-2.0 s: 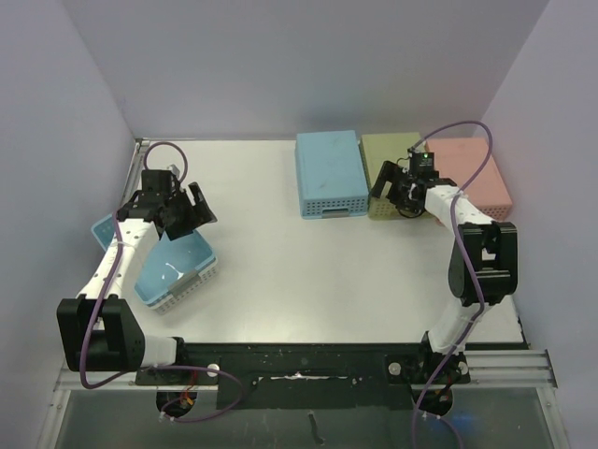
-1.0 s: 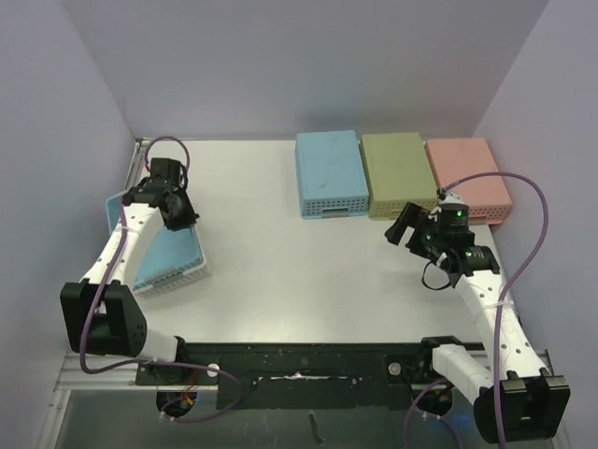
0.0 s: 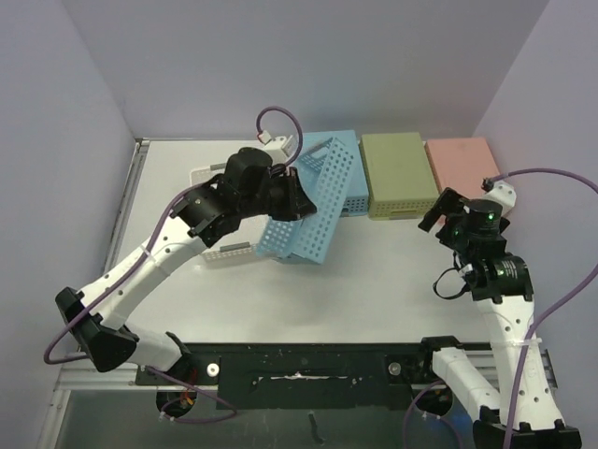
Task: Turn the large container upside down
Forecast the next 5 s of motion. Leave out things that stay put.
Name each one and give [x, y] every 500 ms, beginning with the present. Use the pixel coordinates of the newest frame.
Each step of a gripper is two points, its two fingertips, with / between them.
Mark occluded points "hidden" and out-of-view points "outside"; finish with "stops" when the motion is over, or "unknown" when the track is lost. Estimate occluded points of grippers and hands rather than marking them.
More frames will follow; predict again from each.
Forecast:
light blue perforated basket: [308, 202] [367, 253] [358, 272] [369, 283] [383, 298] [386, 301] stops
white perforated basket: [230, 210] [230, 210] [230, 210] [230, 210] [230, 210] [230, 210] [233, 204] [245, 196] [266, 201] [264, 205] [245, 207]
robot's left gripper: [316, 208]/[316, 208] [355, 246]/[355, 246] [347, 261]/[347, 261] [321, 261]/[327, 252] [290, 235]/[306, 231] [257, 224]/[280, 222] [269, 224]/[271, 224] [266, 213]/[267, 213] [261, 190]/[261, 190] [242, 213]/[242, 213] [208, 216]/[208, 216]
robot's right gripper: [428, 215]/[460, 233] [451, 201]/[486, 223] [449, 206]/[484, 227] [444, 210]/[478, 230] [424, 215]/[457, 232] [417, 219]/[449, 235] [415, 221]/[447, 237] [414, 224]/[446, 240] stops

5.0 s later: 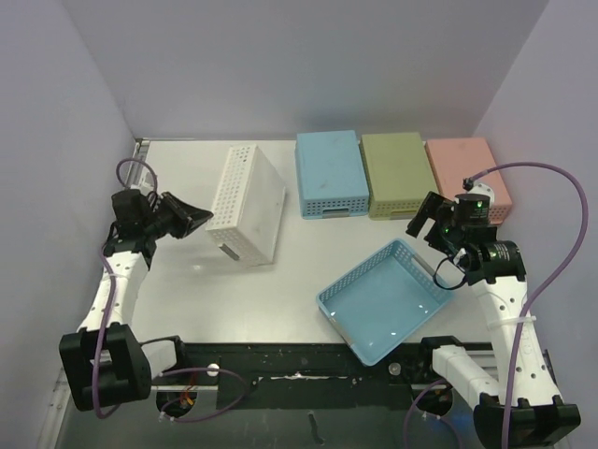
light blue perforated basket: [386, 301] [386, 301] [386, 301] [386, 301] [360, 291] [290, 256] [279, 268] [289, 281] [283, 291] [285, 293] [278, 295]
white perforated basket: [247, 205] [222, 224] [221, 224] [220, 224] [220, 224] [220, 224] [220, 224] [220, 224] [215, 225] stops
robot's left gripper: [211, 214]/[212, 214] [175, 223]/[187, 210] [200, 220]/[218, 212] [198, 227]/[216, 219] [199, 230]/[217, 223] [189, 224]/[208, 216] [186, 221]/[204, 212] [188, 221]/[206, 213] [191, 222]/[209, 213] [198, 222]/[215, 215] [205, 226]/[223, 220]
robot's right gripper: [411, 225]/[442, 240] [404, 228]/[433, 245] [356, 259]/[384, 277] [352, 258]/[376, 275] [345, 256]/[346, 257] [280, 236]/[281, 236] [284, 249]/[284, 249] [314, 259]/[314, 260] [321, 281]/[322, 284] [323, 261]/[342, 271] [296, 299]/[319, 301]

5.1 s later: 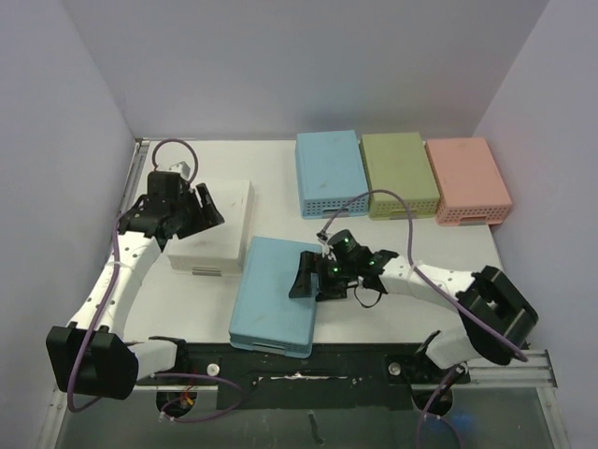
light blue perforated basket: [277, 296] [249, 268] [249, 268] [267, 257] [265, 258] [265, 223] [261, 215] [263, 214] [267, 195] [261, 194] [261, 189]
white perforated basket: [212, 226] [180, 219] [176, 219] [176, 219] [176, 219] [172, 213] [167, 211] stops
robot's left gripper: [205, 226]/[222, 220] [203, 230]/[221, 223] [216, 265]/[233, 259] [238, 239]/[253, 232] [200, 207]/[216, 198] [181, 227]/[197, 216] [195, 235]/[210, 225] [230, 226]/[244, 219] [237, 192]/[248, 186] [232, 186]/[248, 182] [242, 242]/[259, 238]
robot's right gripper: [291, 295]/[315, 298] [267, 244]/[291, 246] [307, 264]/[336, 264] [312, 278]/[344, 273] [254, 320]/[281, 299] [257, 269]/[287, 260] [256, 259]/[286, 253] [305, 271]/[336, 270] [331, 269]/[364, 274] [337, 272]/[370, 278] [342, 268]/[375, 274]

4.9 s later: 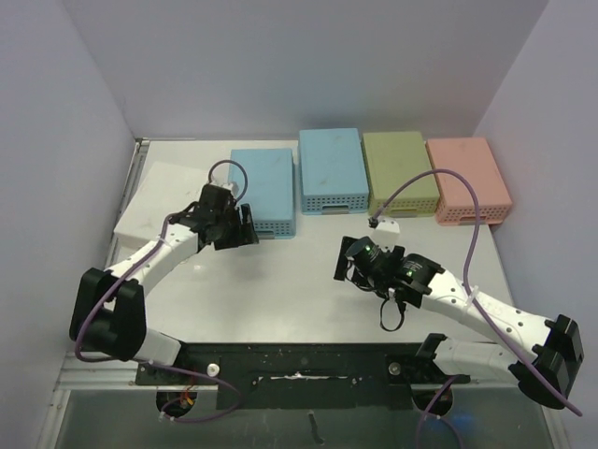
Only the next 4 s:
light blue perforated basket: [261, 194] [261, 179] [261, 168] stops
robot's left gripper: [241, 243]/[258, 240] [257, 216]/[273, 213] [269, 197]/[284, 194] [241, 182]/[256, 177] [209, 183]/[224, 174] [227, 192]/[243, 186] [164, 217]/[179, 203] [200, 237]/[219, 228] [215, 248]/[237, 242]
robot's right gripper: [340, 268]/[373, 274] [348, 268]/[381, 276] [349, 267]/[382, 276] [348, 268]/[381, 276] [348, 267]/[382, 276] [347, 269]/[380, 277] [339, 267]/[372, 273] [353, 250]/[386, 260] [403, 226]/[432, 246]

